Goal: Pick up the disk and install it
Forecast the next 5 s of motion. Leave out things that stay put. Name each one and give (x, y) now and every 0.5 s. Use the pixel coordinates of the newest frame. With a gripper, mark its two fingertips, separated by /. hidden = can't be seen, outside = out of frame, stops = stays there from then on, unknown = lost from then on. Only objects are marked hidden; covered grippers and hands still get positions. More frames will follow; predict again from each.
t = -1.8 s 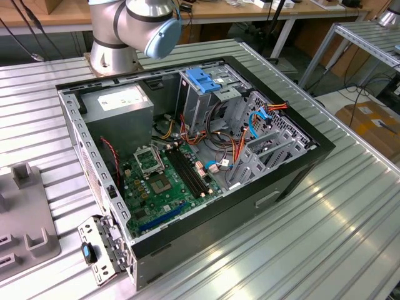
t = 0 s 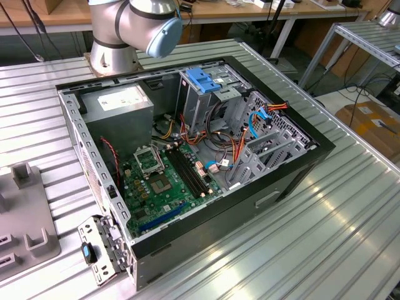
hard disk in blue caddy: hidden hidden hidden (3, 92) (7, 78) (10, 70) (11, 67) (12, 62) (18, 58) (25, 54) (33, 50)

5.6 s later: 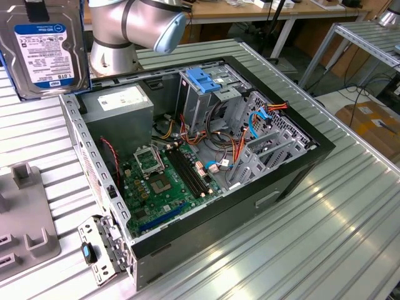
hard disk in blue caddy: (42, 46) (55, 44) (68, 43) (80, 42) (86, 42) (99, 40) (118, 39) (137, 37) (154, 36) (170, 34) (185, 33)
black Robotiq gripper: (39, 13)/(38, 21) (54, 12)/(54, 20) (68, 11)/(69, 19) (80, 11)/(81, 19) (85, 10)/(87, 18) (100, 9)/(102, 17) (120, 9)/(123, 16) (141, 8)/(144, 15) (158, 7)/(163, 14) (175, 6)/(179, 14) (191, 6)/(196, 13)

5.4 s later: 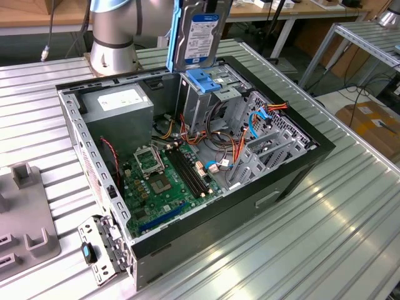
hard disk in blue caddy: (198, 31) (204, 31) (210, 30) (217, 30) (220, 30) (222, 32) (223, 32) (224, 33) (227, 35) (231, 39) (236, 42)
black Robotiq gripper: (204, 5)/(209, 12) (211, 5)/(216, 12) (217, 5)/(223, 11) (224, 4)/(230, 11) (227, 5)/(234, 12) (230, 7)/(236, 13) (231, 7)/(237, 14) (232, 8)/(238, 15) (235, 10)/(241, 17) (239, 14)/(246, 20) (244, 17)/(251, 24)

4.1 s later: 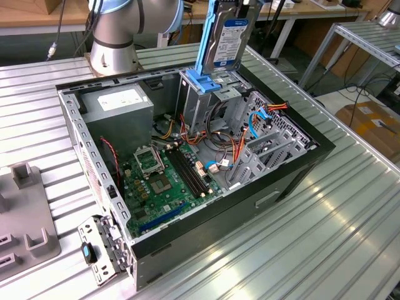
hard disk in blue caddy: (227, 36) (232, 39) (237, 43) (241, 47) (245, 51) (251, 55) (257, 60) (262, 65) (268, 70) (273, 75) (278, 80)
black Robotiq gripper: (236, 11)/(242, 17) (240, 14)/(247, 21) (245, 18)/(252, 25) (250, 22)/(257, 29) (254, 25)/(261, 32) (260, 30)/(268, 37) (268, 35)/(275, 43) (273, 40)/(281, 47) (280, 45)/(288, 53) (287, 50)/(295, 58) (294, 56)/(302, 64)

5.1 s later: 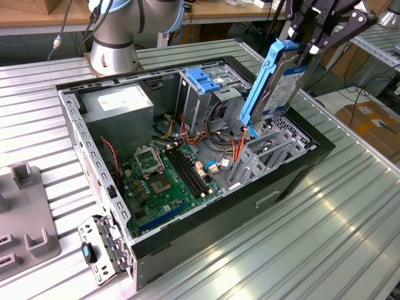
hard disk in blue caddy: (279, 81) (285, 89) (291, 97) (290, 100) (290, 103) (289, 104) (289, 106) (288, 107) (288, 109) (287, 110) (286, 112)
black Robotiq gripper: (295, 57)/(303, 65) (302, 64)/(311, 73) (309, 72)/(317, 81) (307, 76)/(316, 85) (306, 79)/(315, 88) (306, 80)/(315, 89) (305, 83)/(314, 92) (304, 85)/(313, 94) (303, 86)/(312, 95) (302, 88)/(311, 97) (301, 90)/(310, 98)

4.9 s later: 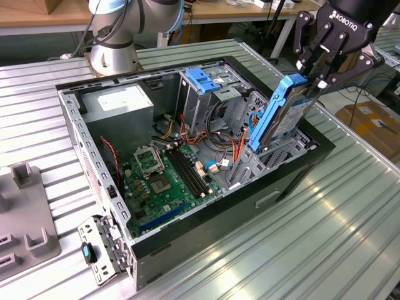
hard disk in blue caddy: (286, 112) (285, 113) (284, 114) (282, 118) (280, 121) (278, 124) (276, 127) (273, 131) (271, 134) (270, 136) (269, 138)
black Robotiq gripper: (301, 89)/(310, 98) (300, 90)/(309, 99) (299, 92)/(308, 101) (297, 96)/(305, 104) (294, 99)/(303, 108) (292, 103)/(301, 112) (289, 107)/(298, 115) (286, 111)/(295, 120) (284, 116)/(292, 124) (283, 118)/(291, 126) (281, 119)/(290, 128)

